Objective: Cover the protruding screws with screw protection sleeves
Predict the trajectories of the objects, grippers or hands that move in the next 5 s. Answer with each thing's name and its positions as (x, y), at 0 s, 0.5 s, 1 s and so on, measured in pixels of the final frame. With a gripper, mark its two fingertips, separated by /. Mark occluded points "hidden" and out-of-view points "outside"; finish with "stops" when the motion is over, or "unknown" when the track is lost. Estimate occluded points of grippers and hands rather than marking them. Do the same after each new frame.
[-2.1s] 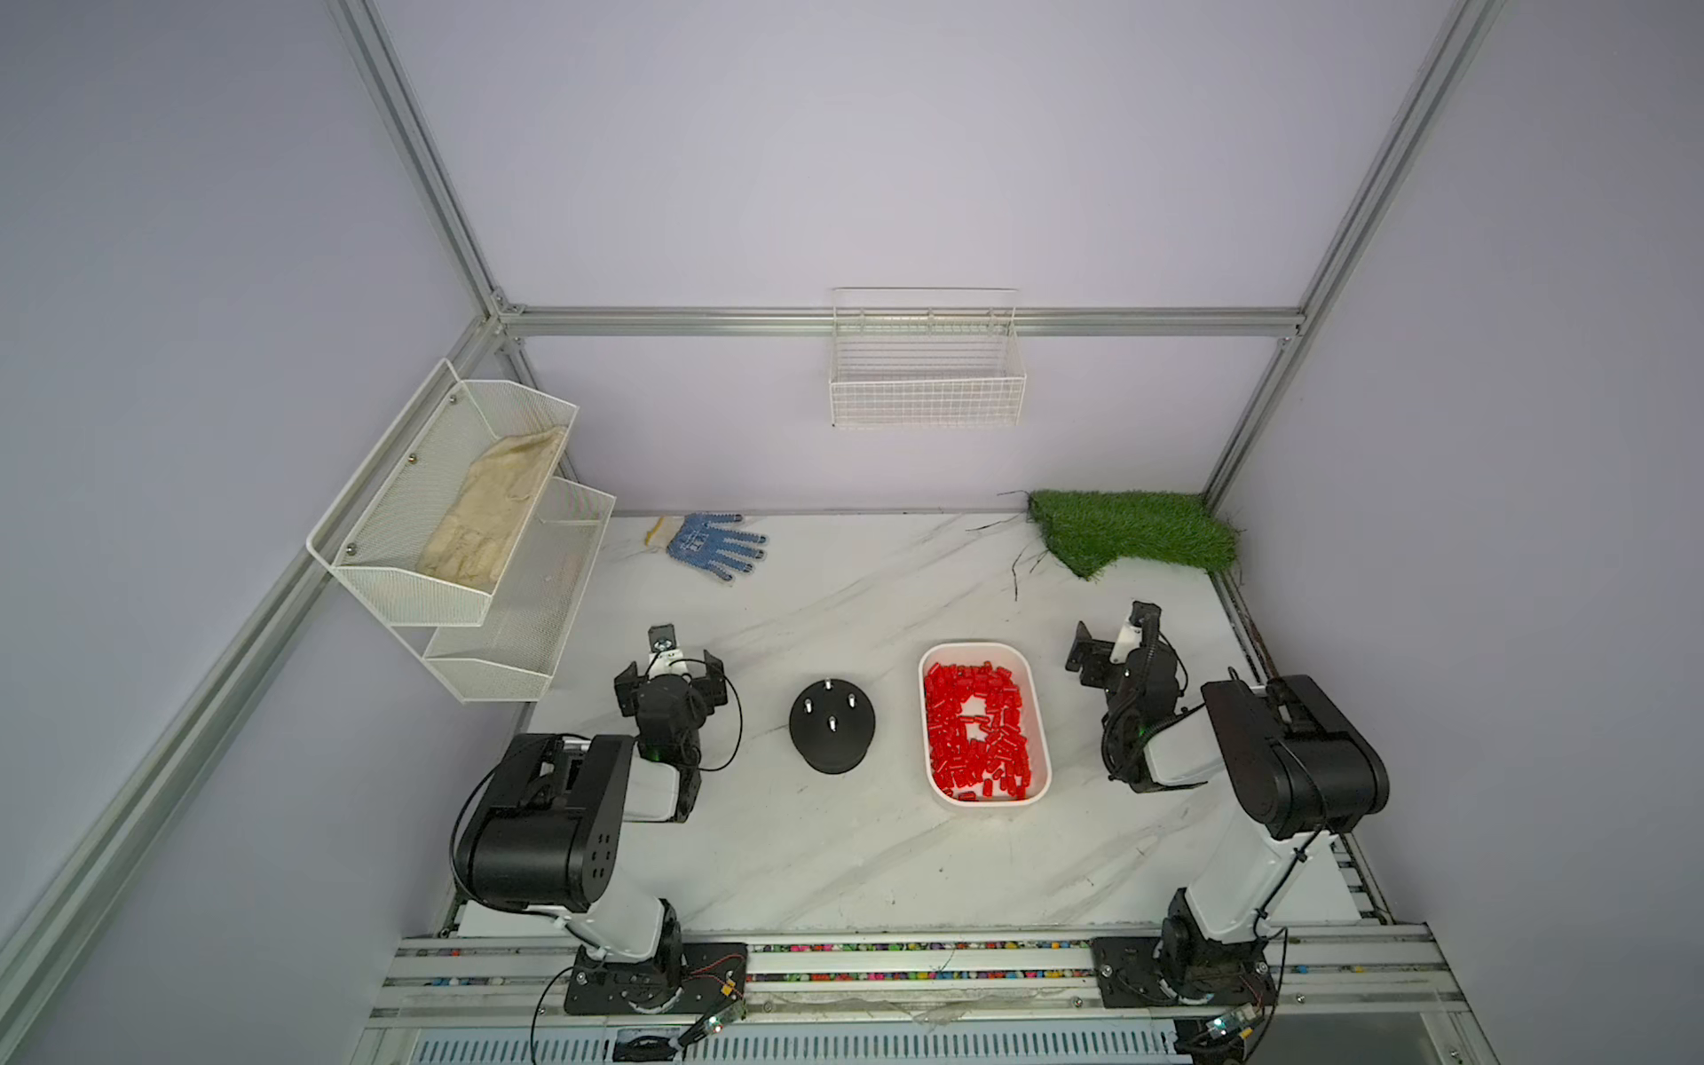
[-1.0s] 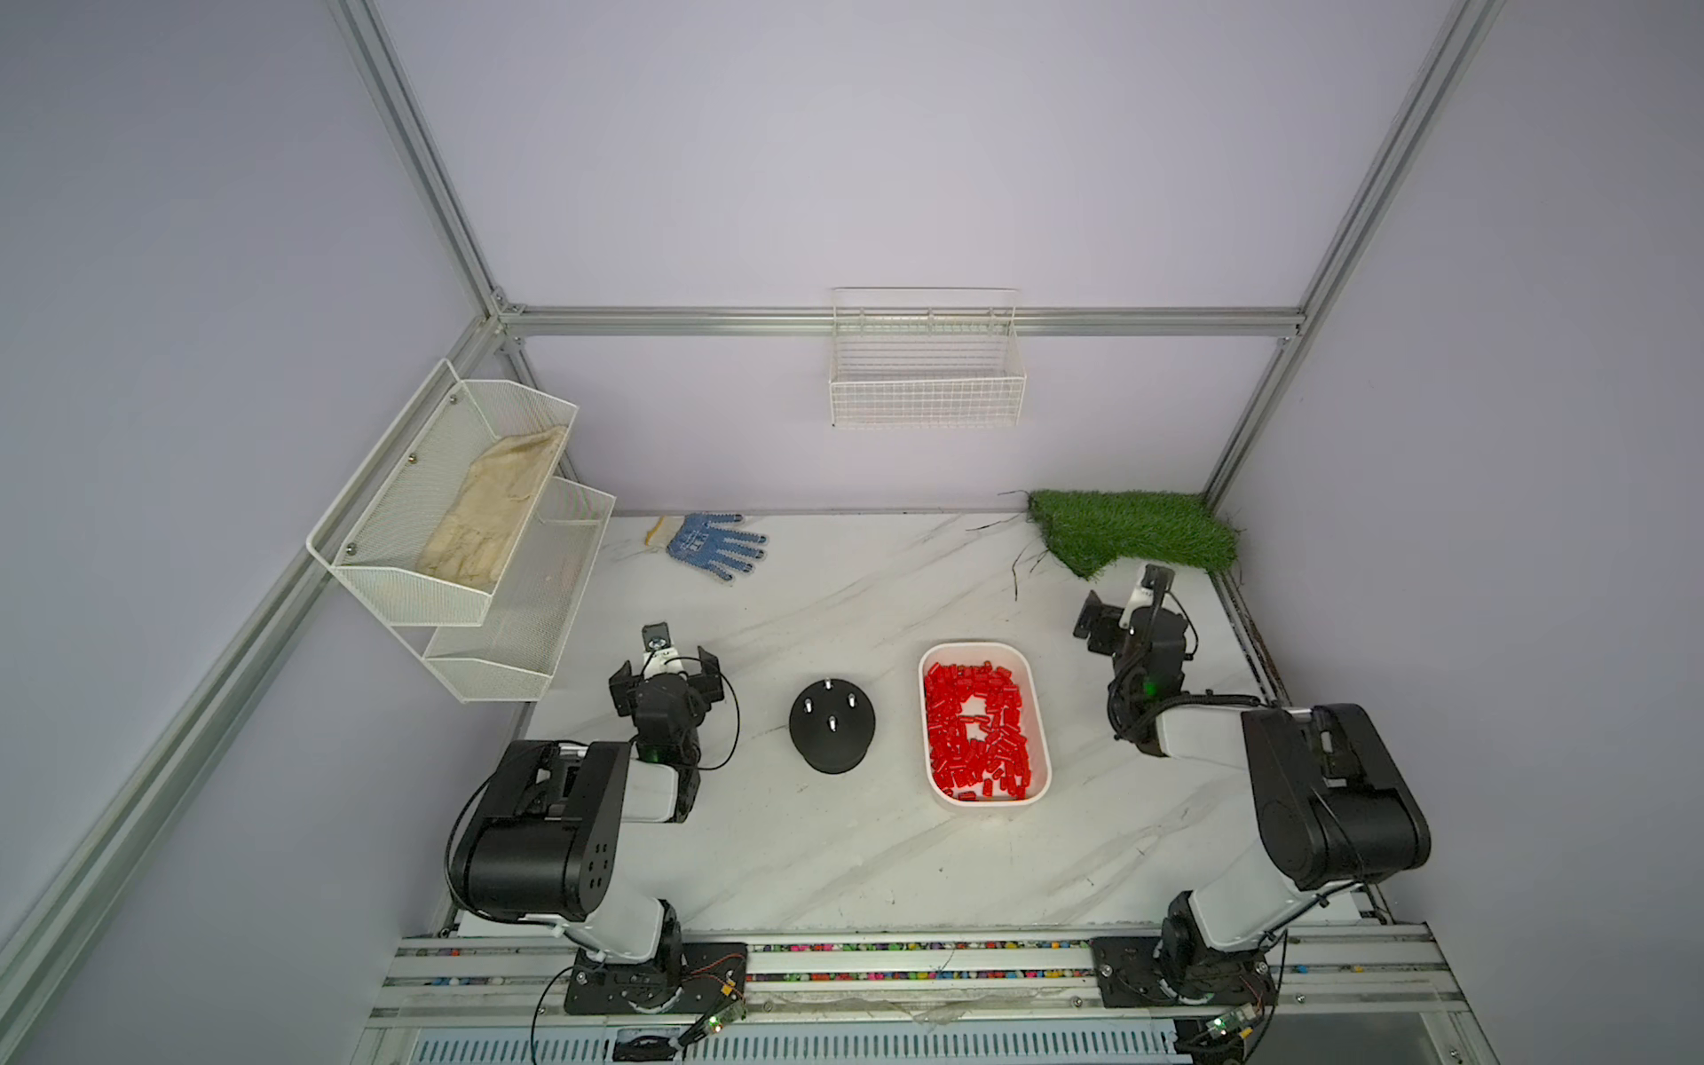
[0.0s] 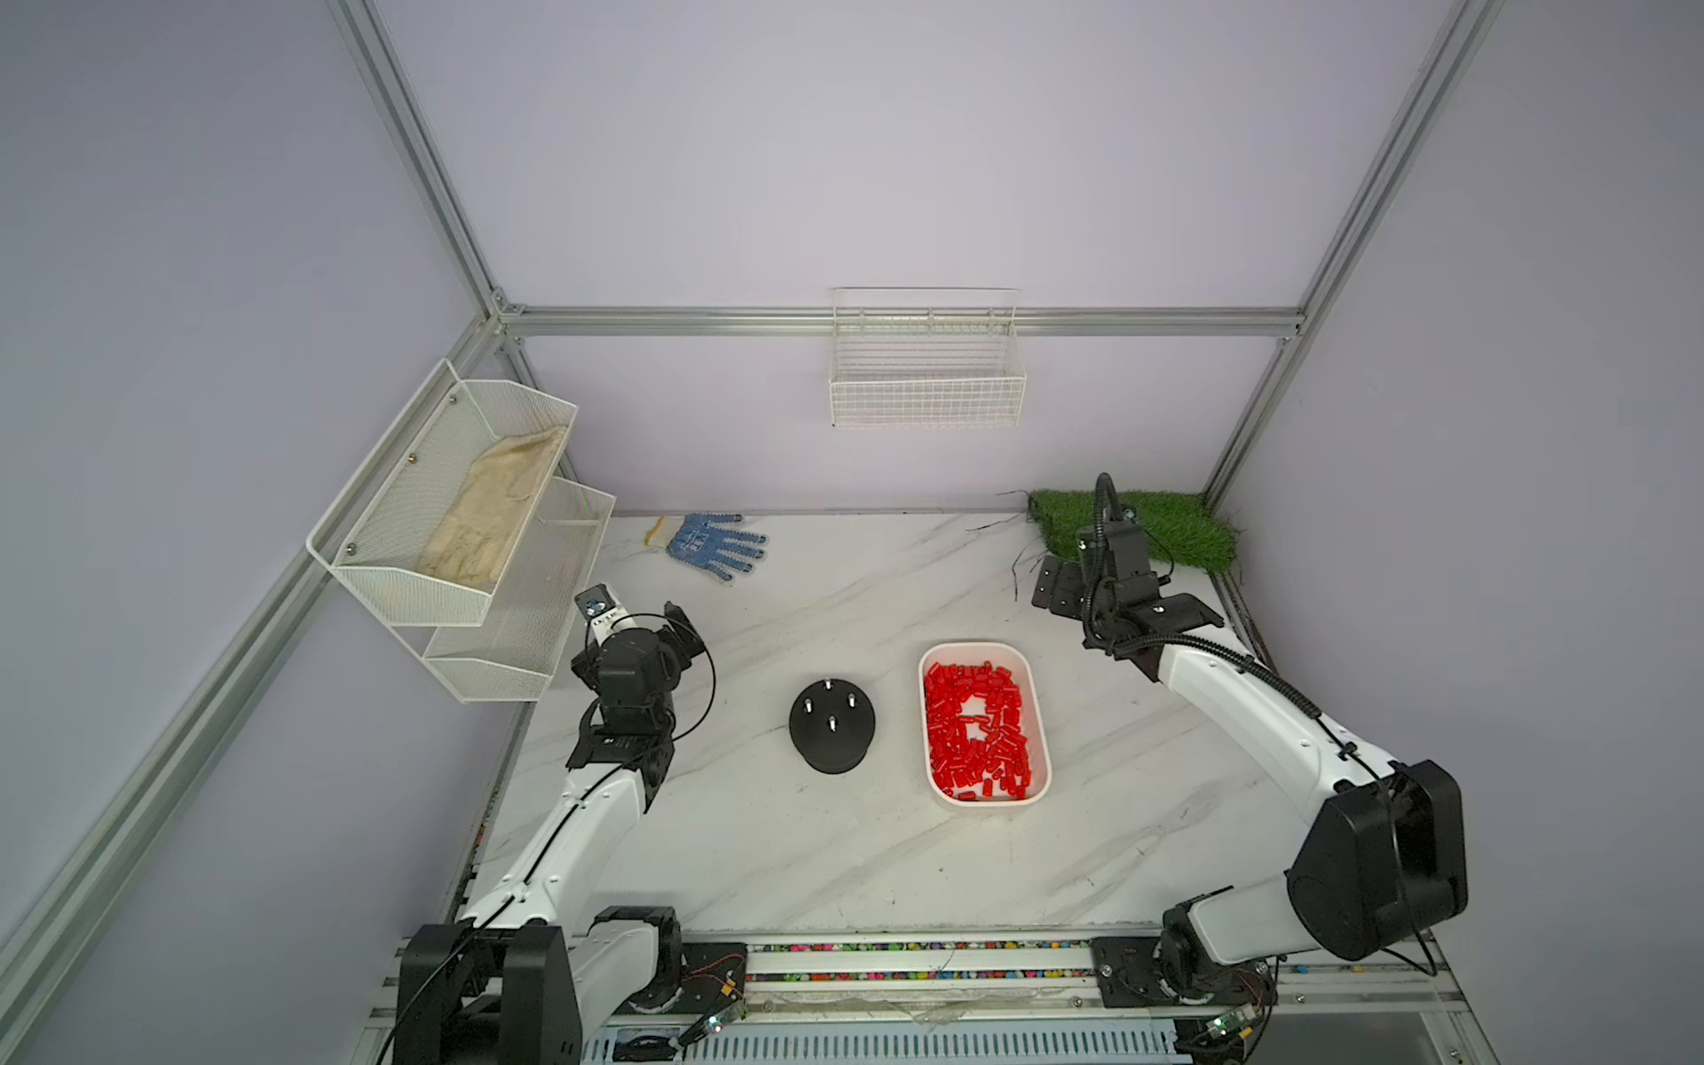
left gripper: (586, 647)/(674, 604) (633, 649)/(722, 615) (650, 650)/(741, 618) (652, 650)/(742, 618) (652, 650)/(743, 618) (650, 650)/(741, 616) (650, 650)/(740, 615) (652, 649)/(742, 616) (673, 650)/(757, 625) (691, 657)/(769, 634) (698, 660)/(772, 639)
right gripper: (1046, 559)/(1092, 564) (999, 622)/(1024, 624) (970, 662)/(985, 663) (958, 678)/(972, 681) (956, 684)/(969, 689) (956, 684)/(967, 690) (957, 684)/(965, 690) (958, 682)/(964, 688) (943, 667)/(948, 673) (895, 669)/(900, 675) (857, 689)/(862, 695)

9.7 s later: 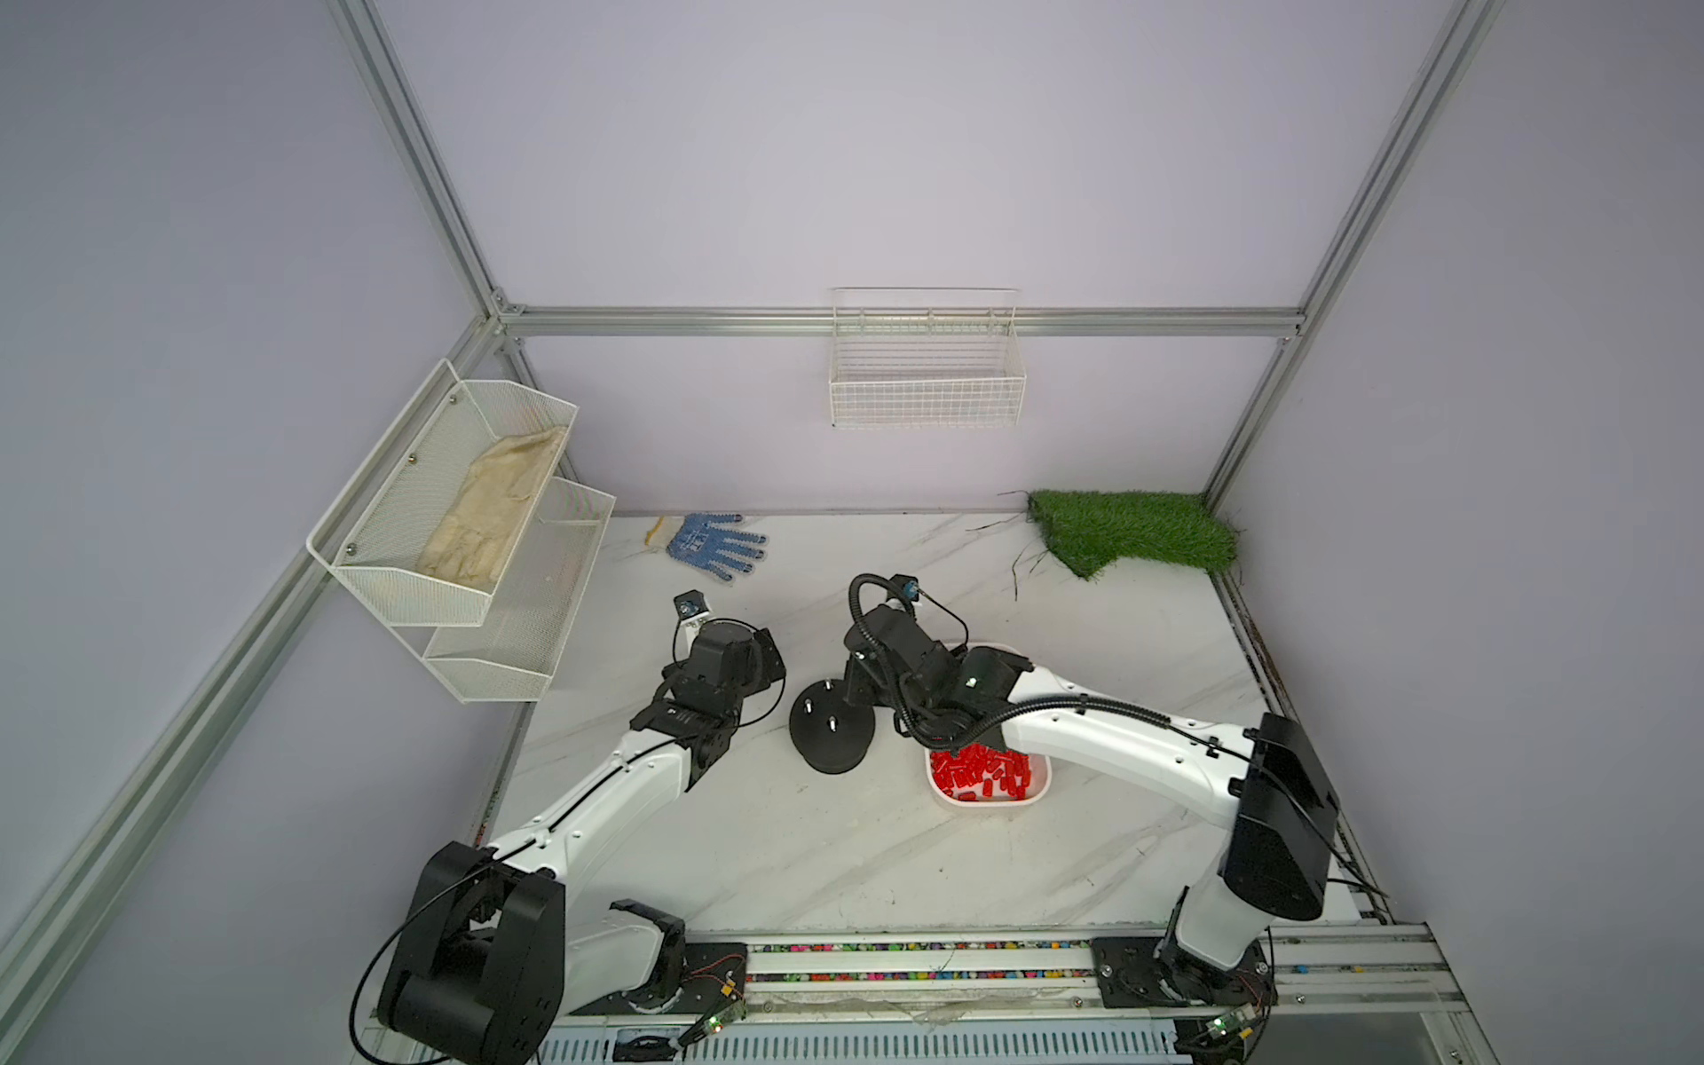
right gripper: (847, 692)/(860, 695) (953, 666)/(967, 671) (961, 711)/(975, 716) (950, 698)/(964, 703) (956, 698)/(969, 703) (960, 704)/(973, 711) (964, 711)/(977, 719) (962, 709)/(975, 717) (958, 706)/(972, 714) stops

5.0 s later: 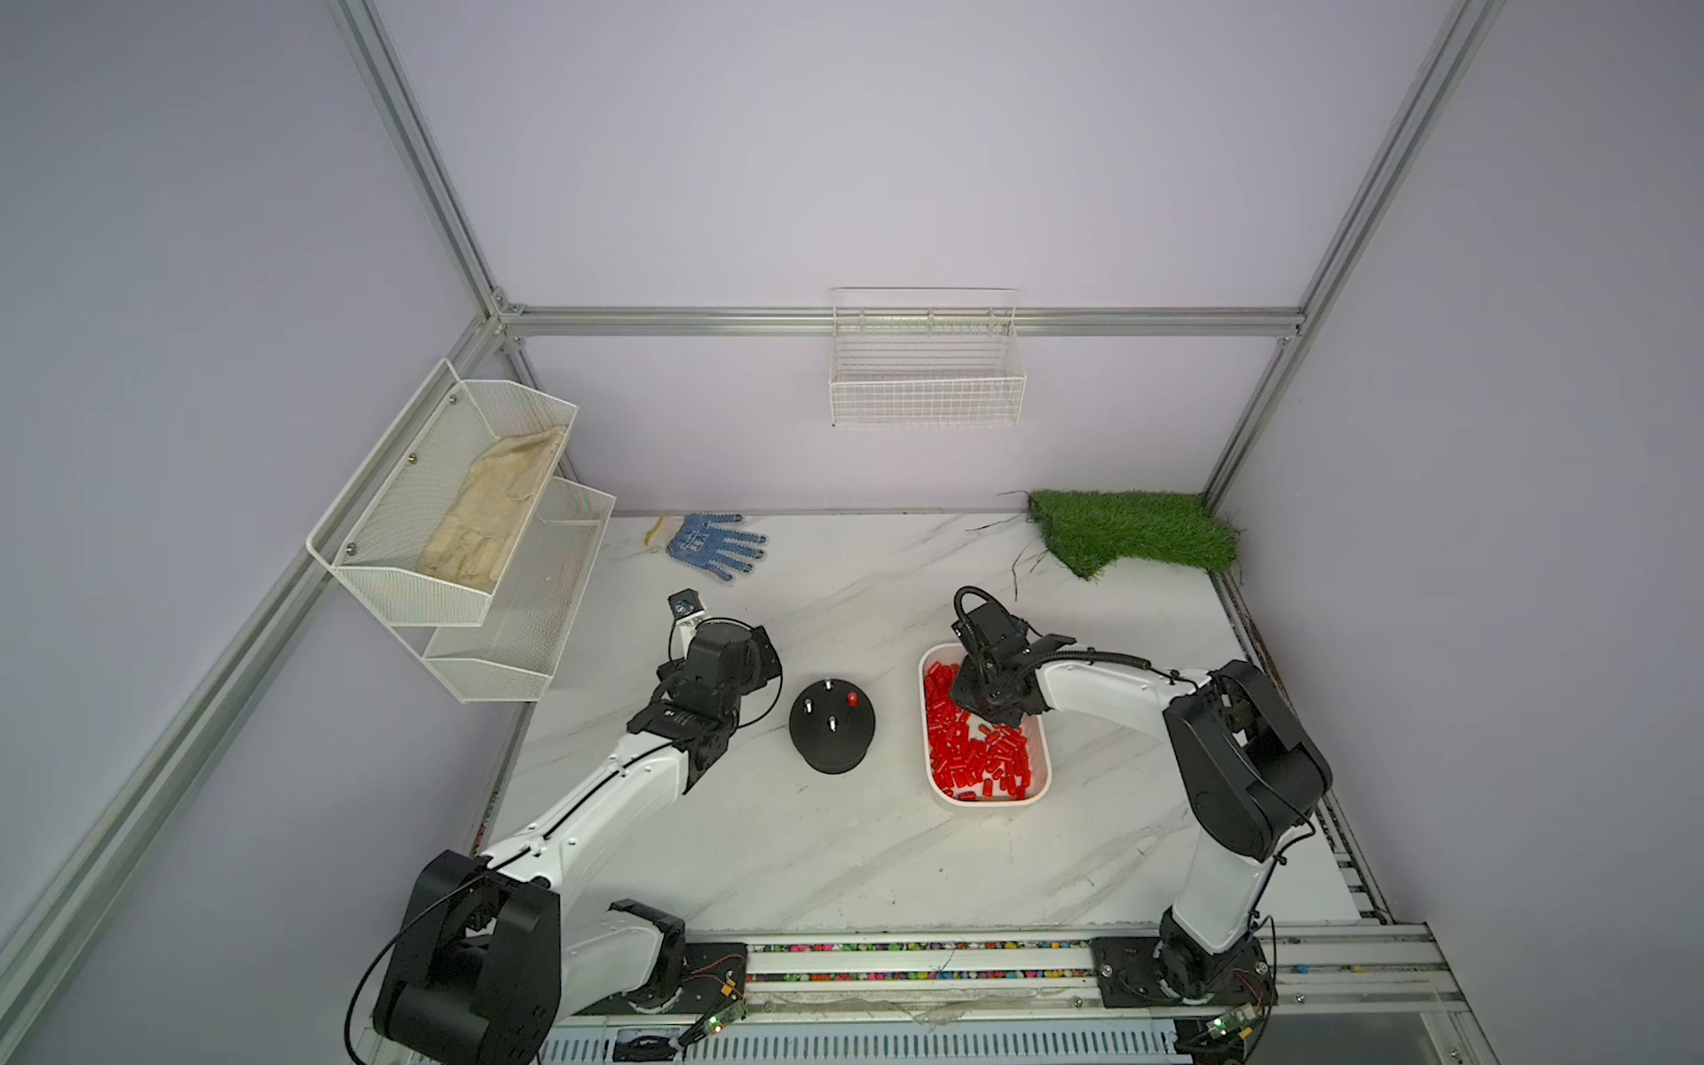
right gripper: (956, 700)/(964, 706) (957, 702)/(965, 706) (957, 698)/(964, 700) (934, 676)/(940, 679) (879, 658)/(884, 660) (833, 668)/(839, 671) (823, 674)/(828, 676) stops

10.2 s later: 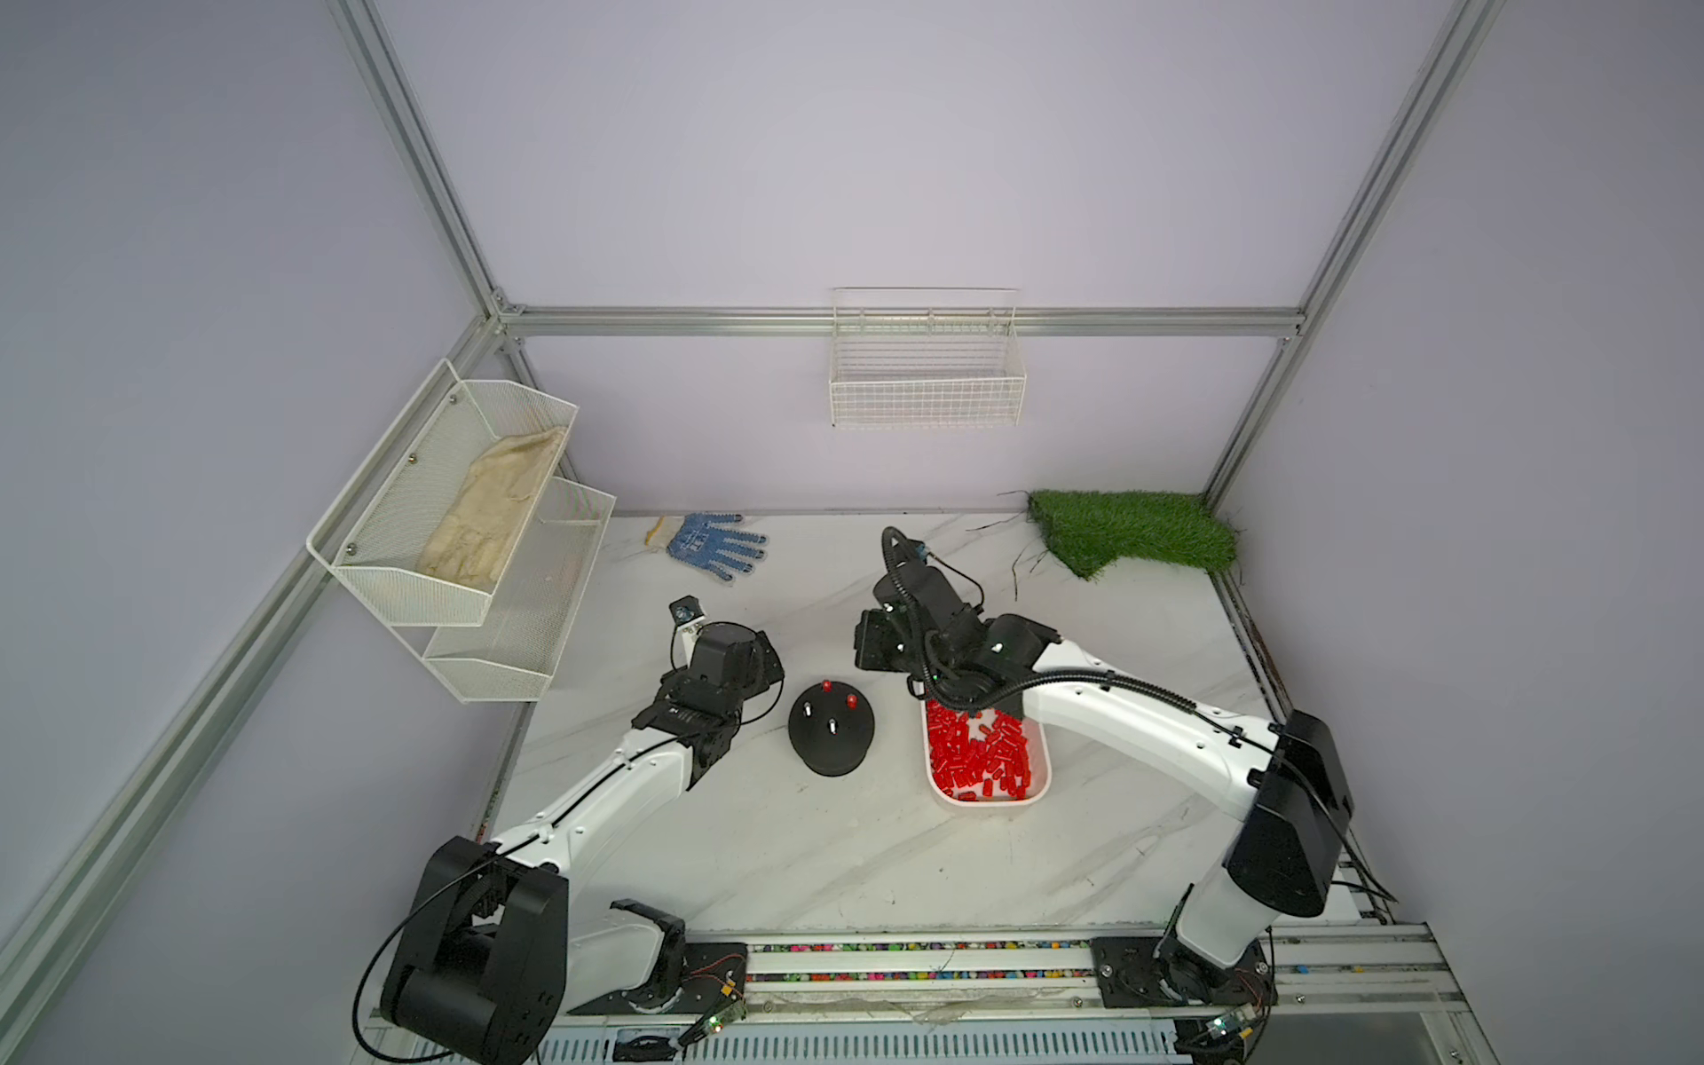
red screw sleeve: (969, 722) (969, 722) hidden hidden hidden hidden hidden hidden hidden (855, 752) (844, 756)
right gripper: (857, 660)/(871, 663) (958, 676)/(972, 679) (961, 714)/(974, 719) (961, 716)/(975, 722) (962, 717)/(971, 722) (964, 718)/(969, 721) (961, 714)/(966, 717) (945, 703)/(950, 707) (914, 710)/(919, 716) (858, 749)/(863, 757) (847, 753)/(852, 761)

